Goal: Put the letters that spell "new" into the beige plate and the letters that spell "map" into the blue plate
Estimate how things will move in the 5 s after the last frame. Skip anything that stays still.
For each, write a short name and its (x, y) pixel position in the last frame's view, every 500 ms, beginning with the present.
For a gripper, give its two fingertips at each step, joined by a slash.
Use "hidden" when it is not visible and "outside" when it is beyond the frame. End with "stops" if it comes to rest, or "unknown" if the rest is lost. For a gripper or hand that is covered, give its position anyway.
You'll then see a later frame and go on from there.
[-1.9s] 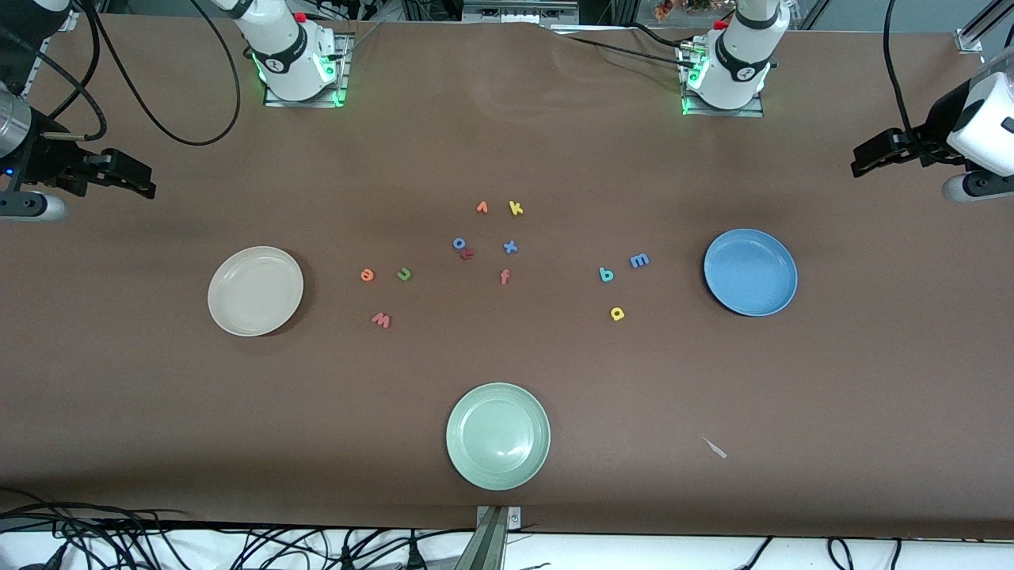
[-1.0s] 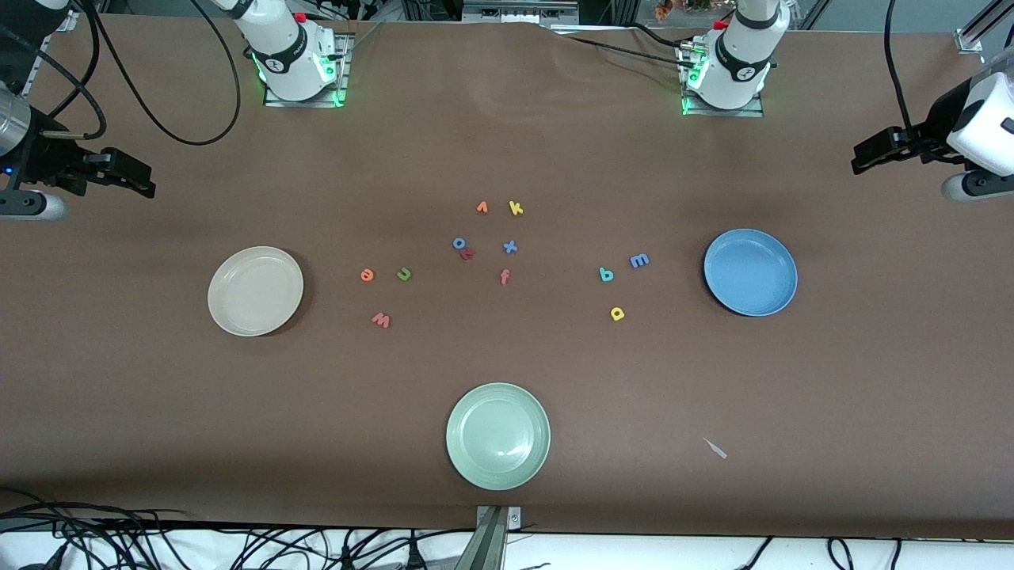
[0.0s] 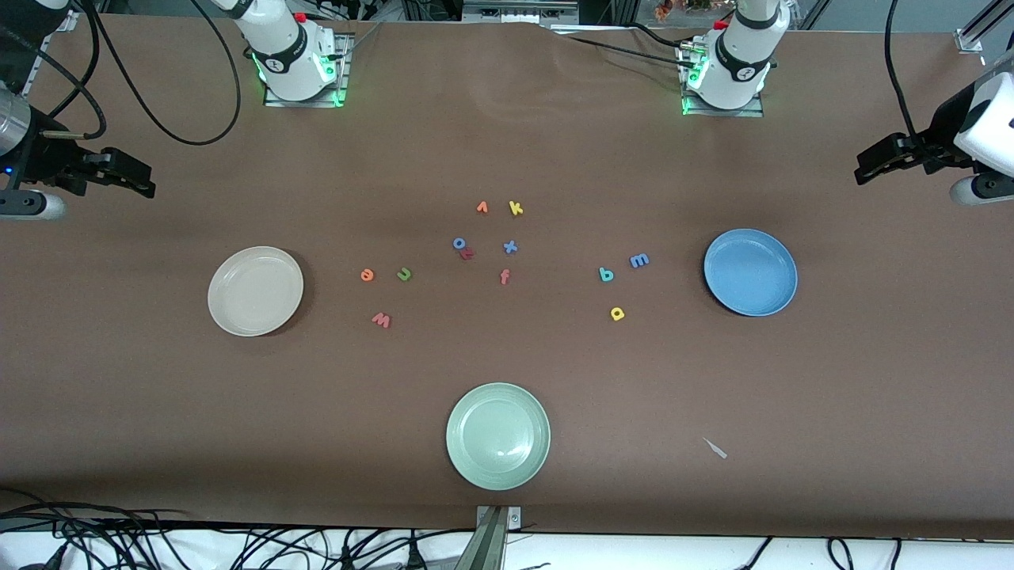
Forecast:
robot's right gripper: (88, 191)/(151, 192) (88, 191)/(151, 192) (88, 191)/(151, 192) (88, 190)/(151, 192) (88, 190)/(151, 192) (88, 190)/(151, 192) (90, 191)/(152, 192) (92, 191)/(154, 192) (92, 190)/(154, 192) (95, 192)/(156, 193) (120, 210)/(178, 211)

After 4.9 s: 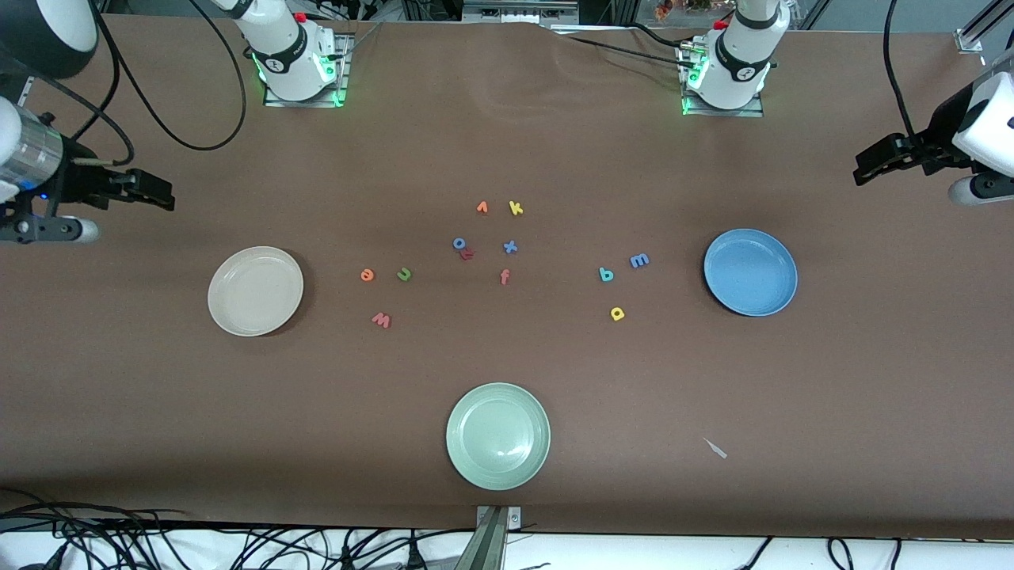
robot's left gripper: (858, 178)/(921, 169) (858, 178)/(921, 169) (858, 178)/(921, 169) (848, 177)/(911, 169) (849, 177)/(912, 169) (849, 177)/(912, 169) (849, 177)/(912, 169) (849, 177)/(912, 169) (847, 177)/(910, 169) (841, 180)/(903, 173) (764, 221)/(819, 220)
robot's right gripper: (110, 204)/(170, 204) (165, 229)/(219, 228) (247, 256)/(295, 259) (301, 265)/(343, 270) (332, 264)/(371, 272) (340, 268)/(376, 276) (349, 269)/(378, 276) (353, 272)/(378, 278) (357, 273)/(375, 278) (362, 275)/(373, 278) (346, 280)/(358, 283)

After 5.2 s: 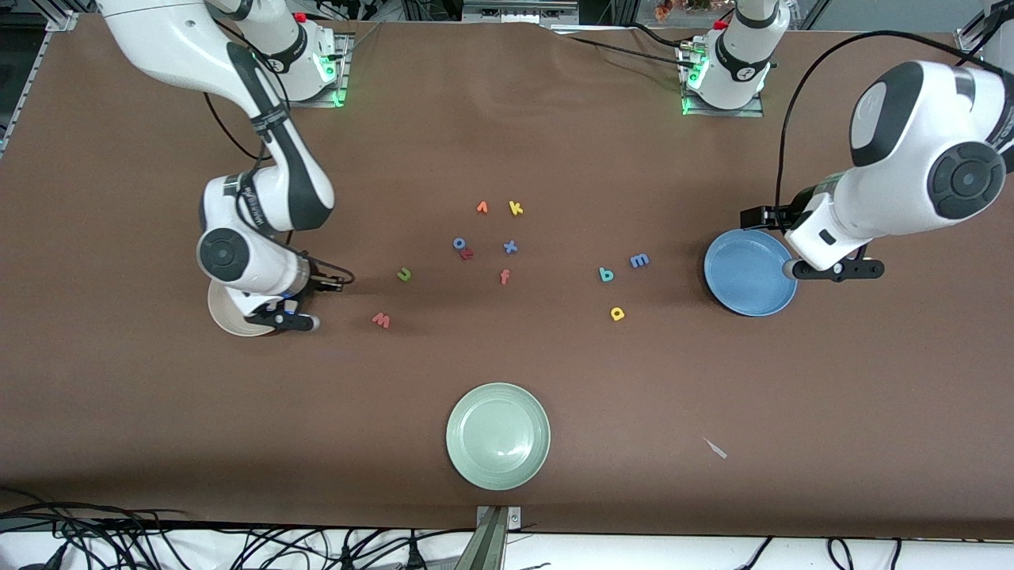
red letter w: (380, 320) (380, 320) (380, 320) (380, 320) (380, 320) hidden hidden hidden hidden hidden (288, 304)
blue letter m: (639, 260) (639, 260) (639, 260) hidden hidden hidden hidden hidden (753, 266) (750, 264) (740, 271)
robot's left gripper: (748, 223)/(799, 222) (715, 258)/(761, 257) (664, 268)/(706, 268) (629, 254)/(669, 259) (617, 249)/(656, 257) (622, 252)/(649, 258) (626, 254)/(644, 258) (637, 262)/(656, 266) (728, 263)/(748, 264) (743, 255)/(769, 257) (702, 263)/(731, 266)
robot's right gripper: (323, 285)/(335, 287) (267, 286)/(280, 286) (250, 289)/(287, 288) (301, 293)/(343, 285) (326, 314)/(362, 290) (356, 324)/(386, 293) (361, 331)/(386, 299) (370, 329)/(383, 309) (374, 326)/(381, 316) (345, 322)/(353, 312) (275, 303)/(284, 294)

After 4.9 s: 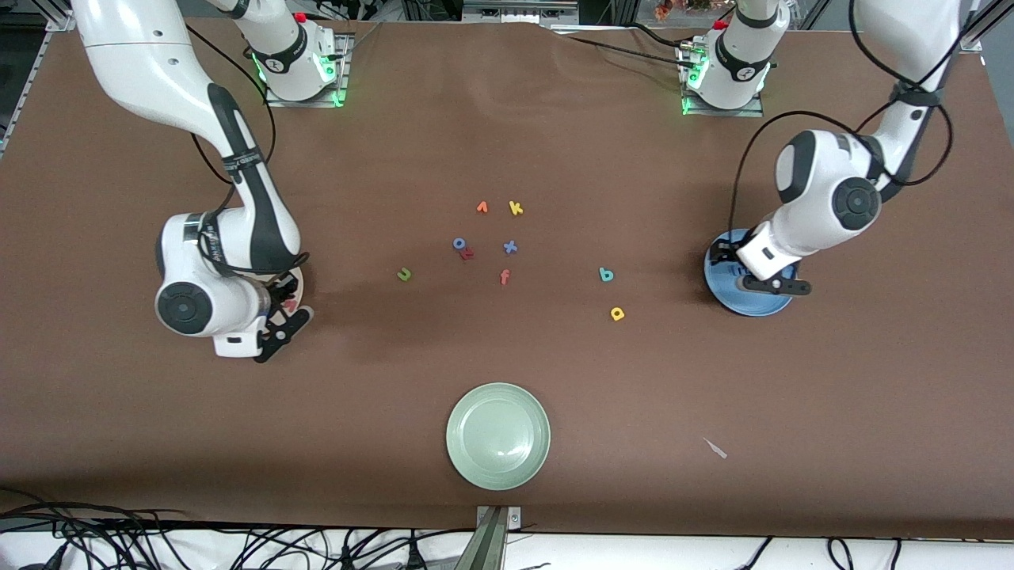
teal letter p: (605, 274) (605, 274) (605, 274) (606, 274) (607, 275) (608, 277) hidden (727, 287) hidden hidden hidden
robot's left gripper: (713, 260)/(742, 264) (619, 272)/(646, 275) (584, 264)/(611, 264) (595, 270)/(619, 271) (599, 271)/(617, 271) (605, 273)/(616, 273) (712, 287)/(724, 288) (724, 269)/(748, 273) (689, 279)/(715, 284) (620, 297)/(646, 299) (616, 307)/(641, 309)
robot's right gripper: (280, 304)/(289, 295) (257, 303)/(277, 288) (292, 297)/(333, 286) (354, 286)/(394, 288) (387, 268)/(425, 276) (389, 266)/(421, 274) (394, 268)/(416, 273) stops

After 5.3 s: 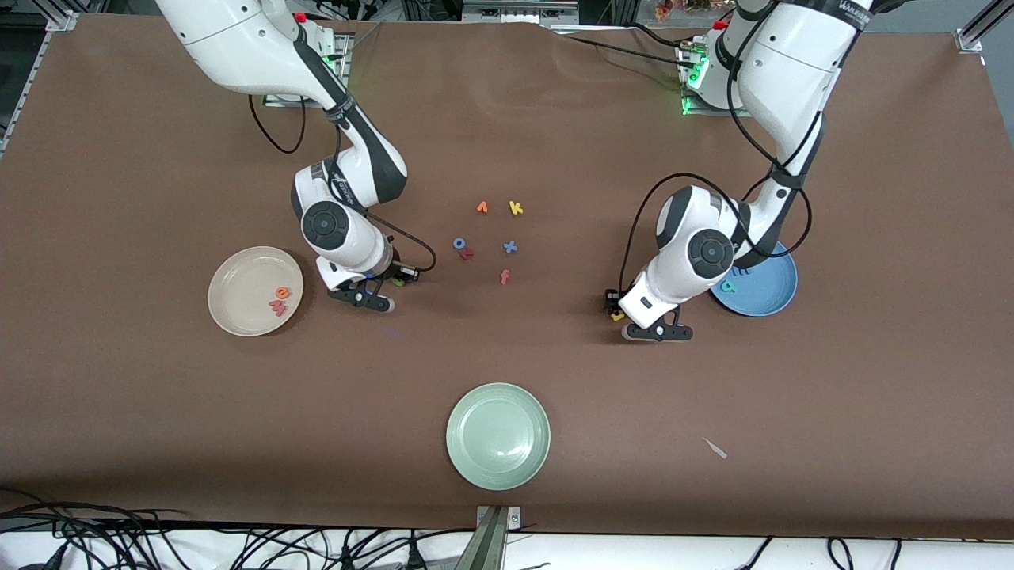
green letter n: (399, 280) (354, 286) hidden hidden (257, 293) stops
yellow letter a: (616, 314) (616, 314) (616, 314) (639, 314) (662, 315) (721, 286) (762, 268) stops
robot's left gripper: (609, 308)/(635, 310) (608, 310)/(633, 311) (606, 310)/(629, 311) (611, 311)/(627, 312) (628, 319)/(641, 320) (713, 282)/(726, 284) (771, 253)/(788, 256) (767, 253)/(807, 261) (821, 223)/(872, 234) (898, 140)/(965, 146) (877, 149)/(944, 150)
robot's right gripper: (396, 276)/(406, 278) (351, 282)/(362, 283) (282, 285)/(294, 285) (236, 286)/(259, 284) (240, 272)/(286, 264) (227, 250)/(276, 240) (205, 228)/(259, 214) (119, 191)/(182, 182) (106, 196)/(167, 195) stops

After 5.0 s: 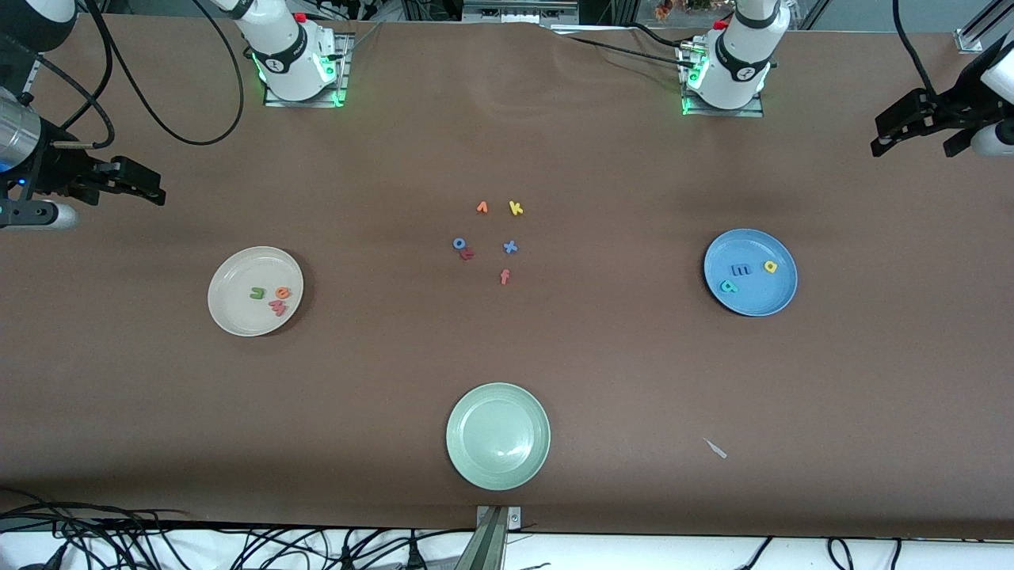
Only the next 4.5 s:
robot's left gripper: (876, 150)/(943, 151) (874, 175)/(940, 173) stops

